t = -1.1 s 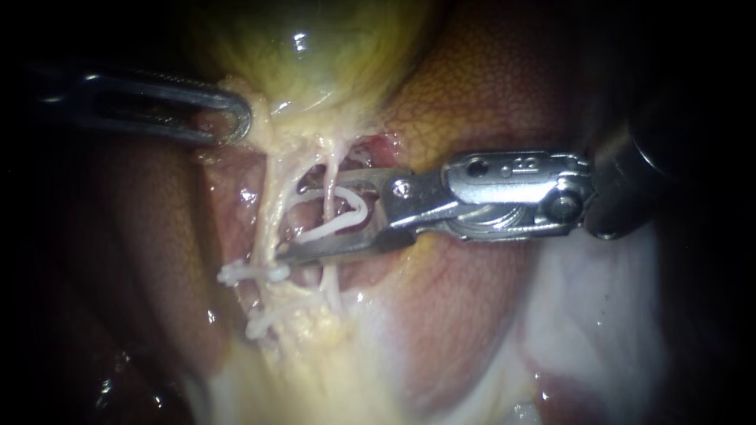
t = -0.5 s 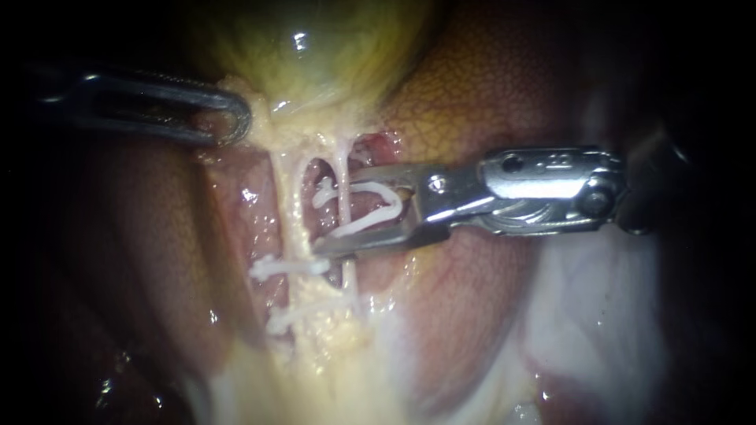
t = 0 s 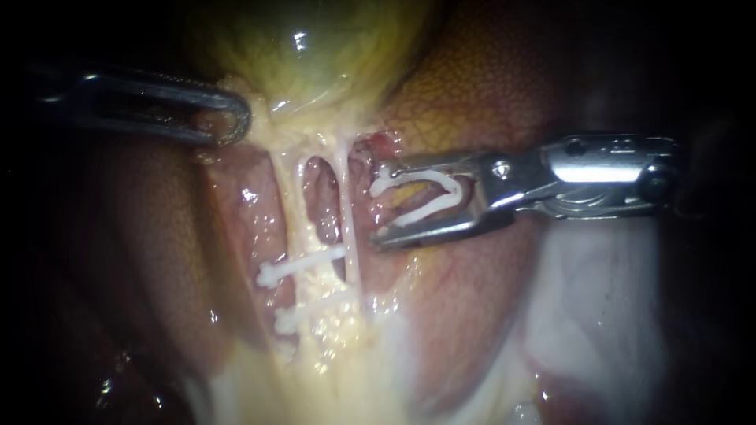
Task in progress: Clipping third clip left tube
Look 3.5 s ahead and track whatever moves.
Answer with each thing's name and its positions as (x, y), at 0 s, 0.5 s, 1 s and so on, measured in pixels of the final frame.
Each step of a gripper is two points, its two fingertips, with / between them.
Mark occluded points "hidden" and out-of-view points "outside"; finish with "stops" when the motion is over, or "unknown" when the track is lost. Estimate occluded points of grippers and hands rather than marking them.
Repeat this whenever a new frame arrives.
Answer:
white surgical clip: (418, 198) (412, 214) (371, 227) (347, 224) (305, 229) (283, 201) (282, 194) (281, 190)
right gripper: (379, 169)/(373, 242) (365, 183)/(372, 263) (327, 196)/(332, 276) (306, 197)/(306, 268) (260, 203)/(259, 274) (231, 178)/(239, 245) (226, 187)/(230, 224) (224, 188)/(226, 211)

